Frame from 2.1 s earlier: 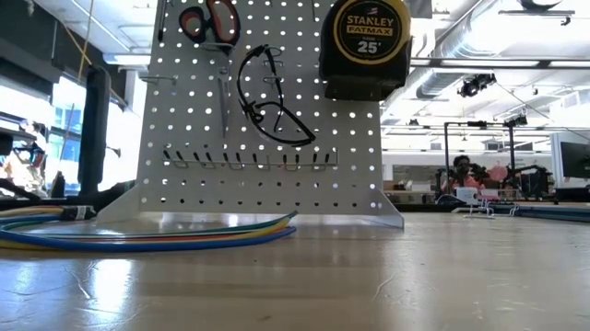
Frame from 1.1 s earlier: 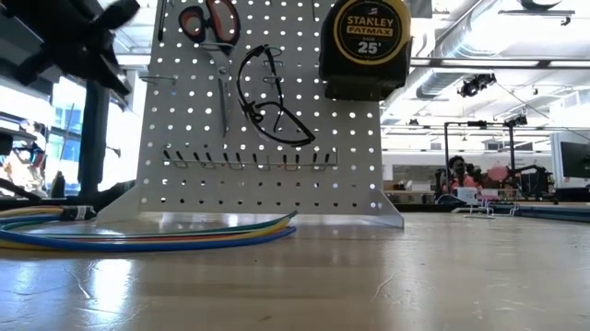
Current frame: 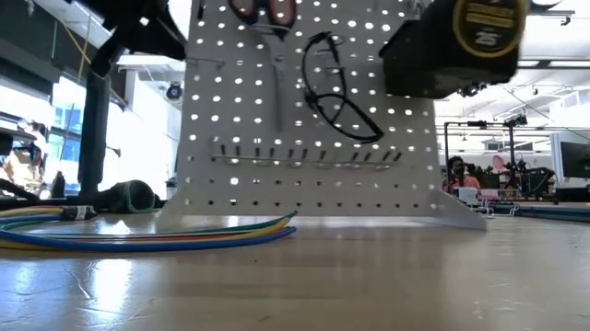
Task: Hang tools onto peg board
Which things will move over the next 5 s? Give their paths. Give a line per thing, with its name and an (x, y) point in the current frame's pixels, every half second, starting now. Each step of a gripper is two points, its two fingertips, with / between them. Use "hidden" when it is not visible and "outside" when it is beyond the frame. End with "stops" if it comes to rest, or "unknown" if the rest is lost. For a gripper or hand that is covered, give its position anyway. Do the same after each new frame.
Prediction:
grey metal pegboard: (311, 109) (345, 110) (352, 110) (354, 110) (353, 110) (352, 110) (351, 110) (348, 110) (348, 110) (345, 110) (341, 109)
multicoloured cable bundle: (138, 231) (157, 234) (164, 234) (170, 236) (173, 236) (176, 237) (182, 238) stops
red and black scissors: (272, 44) (329, 36) (340, 34) (345, 29) (347, 26) (348, 25) (351, 21) (330, 18) (325, 21) (318, 27) (314, 31)
black-framed safety glasses: (338, 92) (396, 84) (407, 82) (411, 80) (411, 79) (411, 78) (411, 78) (407, 80) (400, 83) (393, 86) (389, 88)
black and yellow Stanley tape measure: (472, 34) (549, 29) (564, 28) (567, 26) (568, 26) (568, 26) (567, 26) (562, 27) (557, 29) (547, 33) (540, 35)
robot's left gripper: (198, 60)/(198, 60) (242, 56)/(242, 56) (249, 47)/(249, 47) (250, 30)/(250, 30) (246, 15)/(246, 15) (243, 13)/(243, 13) outside outside outside outside outside

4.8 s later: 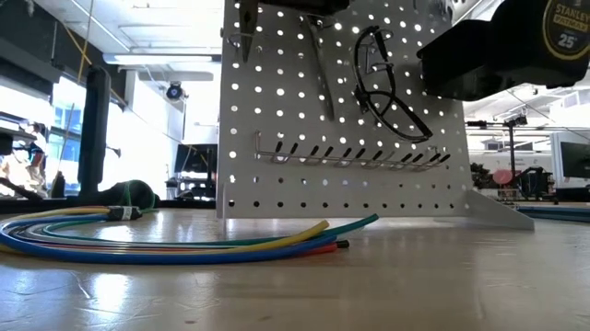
black-handled needle-nose pliers: (250, 11) (250, 12) (249, 13) (249, 15) (251, 16) (249, 46) (249, 53) stops
red and black scissors: (314, 31) (314, 31) (315, 32) (314, 38) (315, 41) stops
black and yellow Stanley tape measure: (540, 35) (540, 35) (538, 36) (533, 38) (529, 39) stops
robot's left gripper: outside outside outside outside (264, 4)/(264, 4) (236, 51)/(236, 51) (210, 9)/(210, 9) outside (143, 16)/(143, 16) (188, 20)/(188, 20) (222, 95)/(222, 95)
robot's right gripper: outside outside outside/(251, 0) outside/(252, 5) outside outside outside outside outside outside (491, 40)/(491, 40)

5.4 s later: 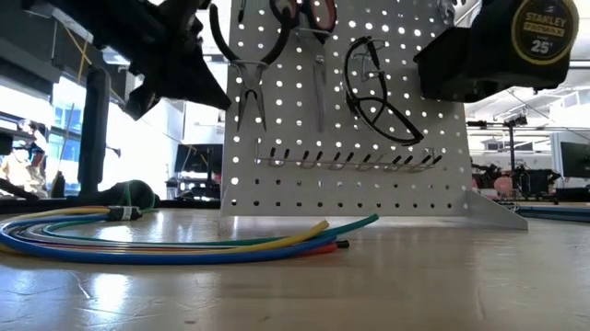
grey metal pegboard: (344, 109) (312, 109) stops
black-handled needle-nose pliers: (251, 66) (216, 78) (216, 82) (220, 87) (223, 91) (226, 94) (229, 97) (227, 101) stops
red and black scissors: (314, 50) (268, 55) (269, 57) (269, 63) (270, 68) (271, 71) stops
black-framed safety glasses: (379, 95) (315, 98) (324, 99) (324, 103) (325, 107) (326, 109) stops
black and yellow Stanley tape measure: (524, 39) (451, 37) (448, 39) (432, 47) (421, 54) (418, 59) (415, 64) stops
robot's left gripper: (230, 106)/(230, 106) (220, 122)/(220, 122) (213, 127)/(213, 127) (216, 133)/(216, 133) (214, 136)/(214, 136) (209, 144)/(209, 144) (215, 140)/(215, 140) (182, 120)/(182, 120) outside (198, 10)/(198, 10) (179, 75)/(179, 75)
robot's right gripper: (468, 49)/(468, 49) (427, 46)/(427, 46) (400, 53)/(400, 53) (393, 62)/(393, 62) (376, 76)/(376, 76) (367, 74)/(367, 74) (362, 71)/(362, 71) (364, 60)/(364, 60) outside outside outside

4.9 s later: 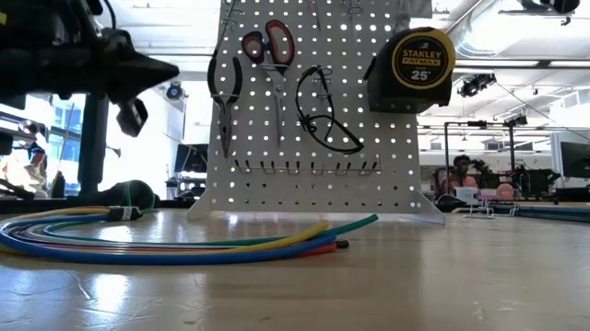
robot's left gripper: (181, 68)/(181, 68) (180, 70)/(180, 70) (186, 77)/(186, 77) (187, 82)/(187, 82) (180, 117)/(180, 117) (178, 115)/(178, 115) (152, 43)/(152, 43) (152, 39)/(152, 39) (149, 39)/(149, 39) (140, 66)/(140, 66) (142, 70)/(142, 70)
robot's right gripper: outside outside outside (470, 35)/(470, 35) (461, 127)/(461, 127) (461, 129)/(461, 129) (465, 78)/(465, 78) stops

